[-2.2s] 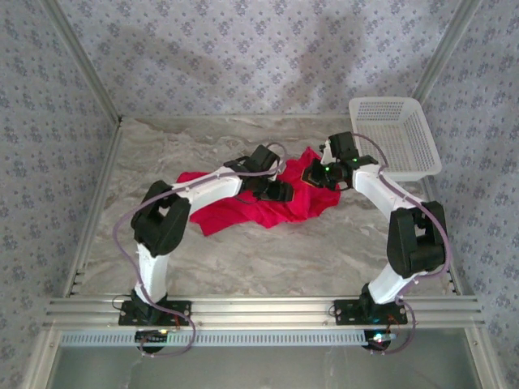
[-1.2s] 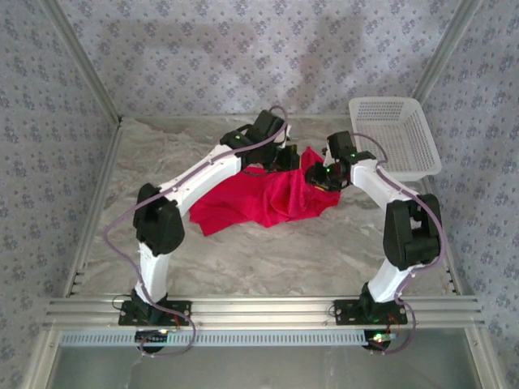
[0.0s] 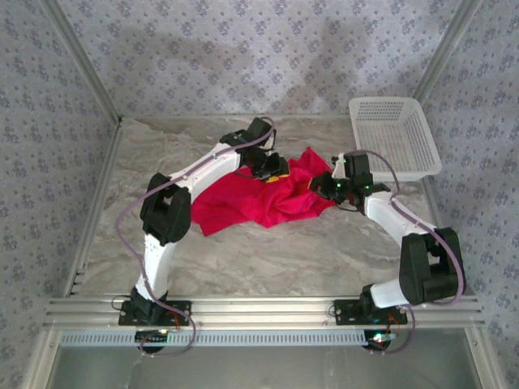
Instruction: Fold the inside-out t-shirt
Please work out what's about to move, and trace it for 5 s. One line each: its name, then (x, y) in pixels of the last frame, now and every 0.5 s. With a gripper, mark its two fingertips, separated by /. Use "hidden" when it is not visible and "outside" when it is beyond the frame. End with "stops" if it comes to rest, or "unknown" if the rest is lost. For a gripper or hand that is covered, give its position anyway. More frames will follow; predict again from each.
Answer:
robot's left gripper: (278, 178)/(286, 175) (288, 185)/(297, 182) (287, 175)/(287, 175) (288, 175)/(288, 175) (288, 173)/(288, 173) (286, 173)/(286, 173) (280, 153)/(280, 153) (283, 161)/(283, 161) (248, 170)/(255, 164) (191, 219)/(202, 212) (183, 211)/(193, 203)
robot's right gripper: (309, 186)/(309, 186) (304, 189)/(305, 189) (319, 188)/(319, 189) (312, 190)/(320, 196) (294, 192)/(304, 194) (300, 186)/(301, 186) (307, 167)/(307, 167) (312, 164)/(312, 164) (325, 161)/(325, 162) (334, 175)/(335, 176) (334, 175)/(334, 176)

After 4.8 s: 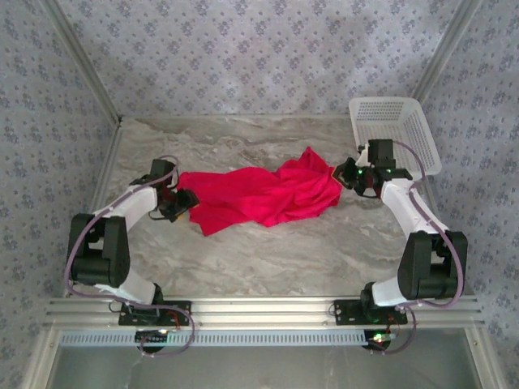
red t-shirt: (262, 193) (262, 193) (274, 136) (246, 114) (259, 160) (265, 205) (265, 207) (265, 209) (267, 204) (271, 187) (265, 189)
robot's left gripper: (183, 214)/(195, 205) (189, 199)/(189, 199) (127, 98)/(127, 98) (70, 72)/(70, 72) (94, 90)/(94, 90) (158, 134)/(165, 128) (161, 215)/(168, 207) (168, 238)/(174, 230) (164, 210)/(164, 210) (150, 168)/(150, 168) (159, 208)/(159, 207)
robot's right gripper: (333, 175)/(334, 176) (334, 171)/(334, 171) (376, 91)/(377, 91) (417, 47)/(417, 47) (408, 44)/(408, 45) (324, 100)/(333, 110) (293, 176)/(306, 183) (292, 207)/(306, 212) (294, 201)/(307, 207) (306, 188)/(318, 194) (309, 188)/(322, 195)

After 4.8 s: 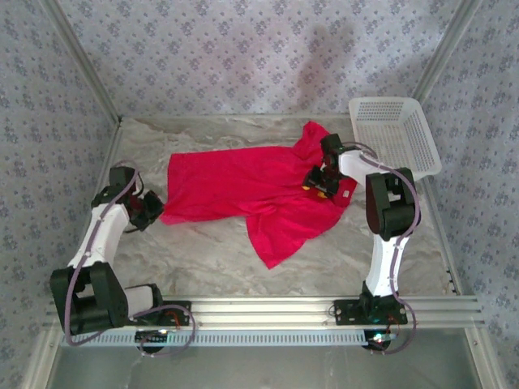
red t-shirt: (266, 189) (264, 190) (264, 190) (264, 190) (266, 187) (259, 173) (254, 176) (249, 178) (245, 180) stops
robot's left gripper: (160, 213)/(160, 213) (152, 224)/(162, 212) (160, 232)/(165, 220) (163, 229)/(163, 229) (151, 196)/(151, 196) (132, 166)/(132, 166) (132, 180)/(132, 180) (107, 170)/(107, 170) (134, 180)/(134, 180) (139, 185)/(139, 185) (139, 184)/(139, 184)
robot's right gripper: (307, 188)/(319, 194) (307, 185)/(320, 192) (303, 182)/(317, 188) (303, 183)/(316, 189) (295, 238)/(310, 243) (310, 197)/(310, 197) (327, 192)/(327, 193) (334, 174)/(334, 174) (323, 177)/(324, 178) (314, 168)/(324, 175) (324, 200)/(335, 207)

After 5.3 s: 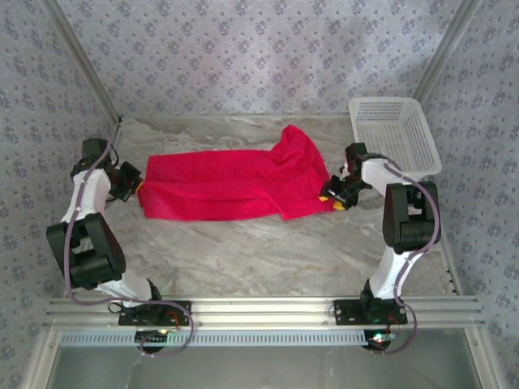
red t-shirt: (244, 182) (244, 182) (244, 181) (243, 179) (243, 177) (239, 114) (251, 118) (247, 168) (248, 171) (249, 173) (250, 178)
robot's left gripper: (139, 184)/(139, 184) (139, 184)/(139, 184) (139, 184)/(139, 184) (140, 184)/(140, 184) (136, 174)/(136, 174) (76, 54)/(76, 54) (46, 58)/(46, 58) (91, 73)/(91, 73) (108, 51)/(108, 51) (114, 98)/(114, 98) (152, 222)/(152, 221)
robot's right gripper: (322, 199)/(334, 206) (327, 200)/(330, 202) (326, 197)/(332, 200) (328, 200)/(329, 201) (330, 170)/(331, 170) (395, 46)/(395, 47) (464, 51)/(464, 51) (414, 52)/(414, 52) (394, 33)/(395, 34) (380, 93)/(380, 93) (339, 227)/(339, 227)

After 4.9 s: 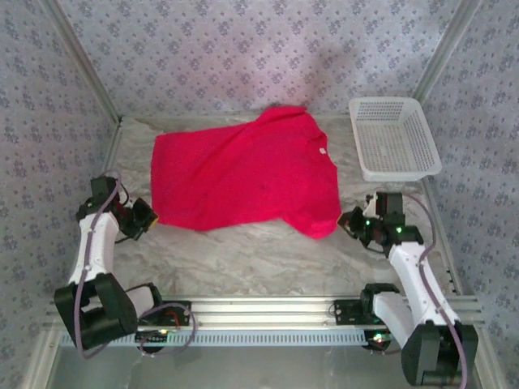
red t-shirt: (250, 175) (249, 191) (248, 197) (249, 200) (250, 200) (250, 199) (253, 190) (254, 188) (248, 195) stops
robot's left gripper: (155, 220)/(155, 220) (144, 224)/(145, 223) (142, 238)/(145, 232) (143, 231)/(145, 226) (158, 202)/(161, 196) (173, 178)/(175, 174) (186, 145)/(189, 142) (177, 184)/(181, 181) (158, 222)/(160, 218) (158, 213)/(162, 208) (171, 179)/(175, 176)
robot's right gripper: (338, 221)/(338, 221) (340, 233)/(340, 233) (340, 248)/(341, 248) (346, 249)/(354, 259) (318, 199)/(329, 207) (284, 171)/(292, 176) (305, 149)/(312, 155) (284, 163)/(295, 169) (302, 205)/(316, 212) (306, 204)/(321, 211) (294, 176)/(308, 183)

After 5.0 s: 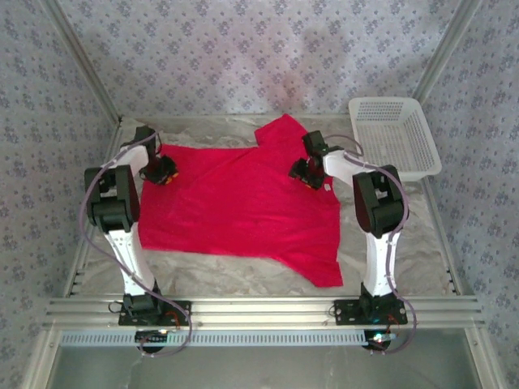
red t-shirt: (249, 198) (253, 185) stops
robot's left gripper: (171, 180)/(175, 176) (179, 153)/(182, 150) (137, 207)/(139, 205) (145, 213)/(146, 211) (144, 204)/(144, 204) (147, 223)/(151, 216) (150, 226)/(154, 221) (150, 226)/(154, 220) (150, 226)/(154, 220) (145, 219)/(151, 210) (143, 215)/(148, 207)
robot's right gripper: (294, 176)/(308, 184) (303, 150)/(315, 158) (296, 161)/(311, 168) (303, 196)/(319, 202) (288, 244)/(303, 243) (299, 251)/(300, 251) (304, 241)/(305, 241) (307, 225)/(318, 225) (297, 249)/(308, 247) (313, 246)/(327, 248) (319, 245)/(334, 249)

